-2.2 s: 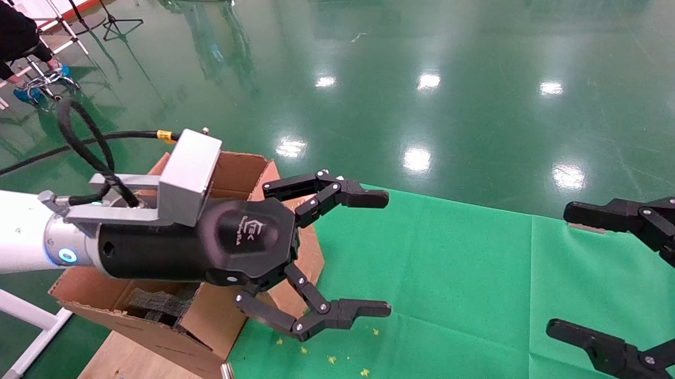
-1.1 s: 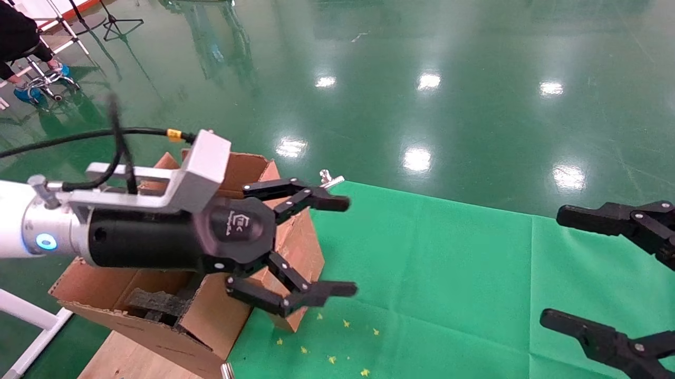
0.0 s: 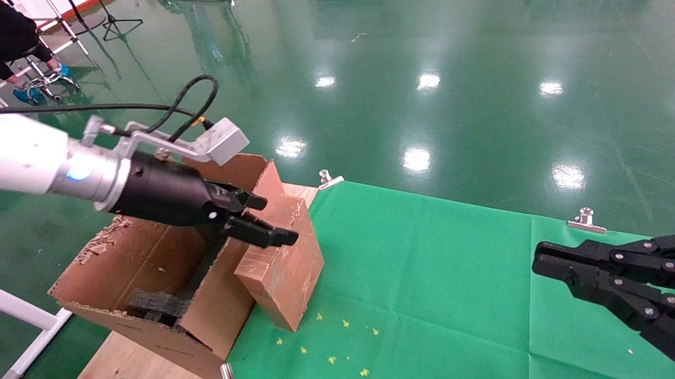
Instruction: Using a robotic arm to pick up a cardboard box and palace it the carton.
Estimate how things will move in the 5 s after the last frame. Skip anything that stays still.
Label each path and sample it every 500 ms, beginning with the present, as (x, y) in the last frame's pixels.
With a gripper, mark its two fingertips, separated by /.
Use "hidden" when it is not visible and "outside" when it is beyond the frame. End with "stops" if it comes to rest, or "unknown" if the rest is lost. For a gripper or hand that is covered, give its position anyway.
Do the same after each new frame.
small taped cardboard box: (281, 261) (281, 261) (281, 261) (281, 261) (281, 262) (285, 231) (256, 139) (196, 95) (172, 150) (147, 204) (147, 230)
robot's left gripper: (293, 240)/(274, 208) (292, 241)/(265, 218) (292, 261)/(265, 237) (291, 262)/(265, 239) (290, 260)/(271, 243) (288, 231)/(279, 225) (245, 97)/(240, 96) (154, 103)/(149, 102) (124, 165)/(119, 164) (127, 196)/(122, 195) (135, 219)/(131, 217)
robot's right gripper: (650, 314)/(652, 293) (650, 307)/(651, 300) (650, 307)/(651, 300) (650, 317)/(654, 291) (659, 348)/(668, 271) outside outside stops

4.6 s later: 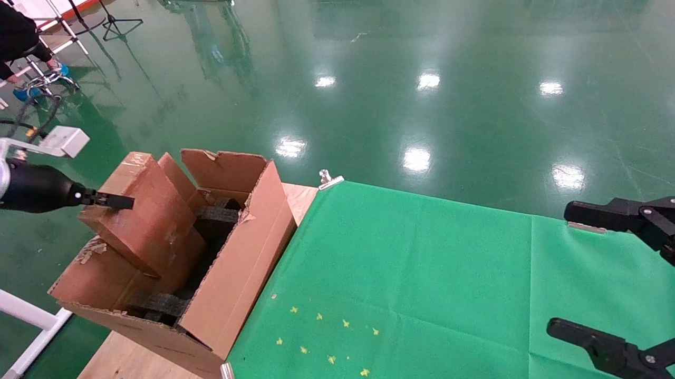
small taped cardboard box: (142, 215) (148, 234) (149, 241) (152, 244) (164, 250) (170, 254) (172, 256) (175, 259) (180, 264) (186, 270) (188, 272)
robot's left gripper: (129, 201)/(124, 200) (137, 223)/(132, 221) (139, 234)/(135, 232) (143, 236)/(139, 235) (159, 243)/(155, 242) (168, 253)/(165, 253) (172, 256)/(168, 256) (171, 252)/(162, 250) (175, 247)/(152, 242) (184, 203)/(154, 206) (204, 143)/(189, 167)

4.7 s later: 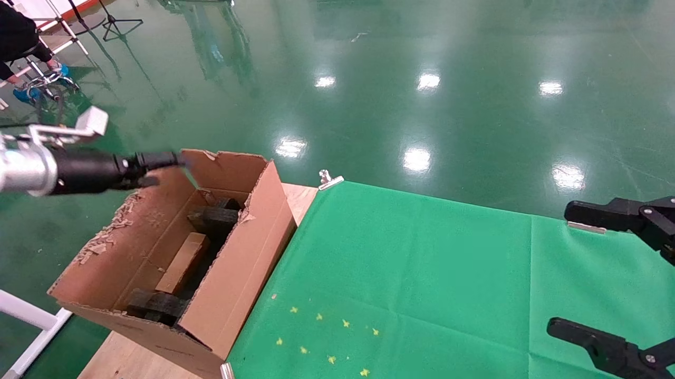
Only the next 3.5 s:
robot's left gripper: (193, 176)/(167, 188) (208, 132)/(197, 160) (228, 123)/(215, 140) (268, 129)/(253, 125) (317, 168)/(305, 135) (366, 263)/(364, 185) (382, 322)/(385, 218) (378, 307)/(380, 210)

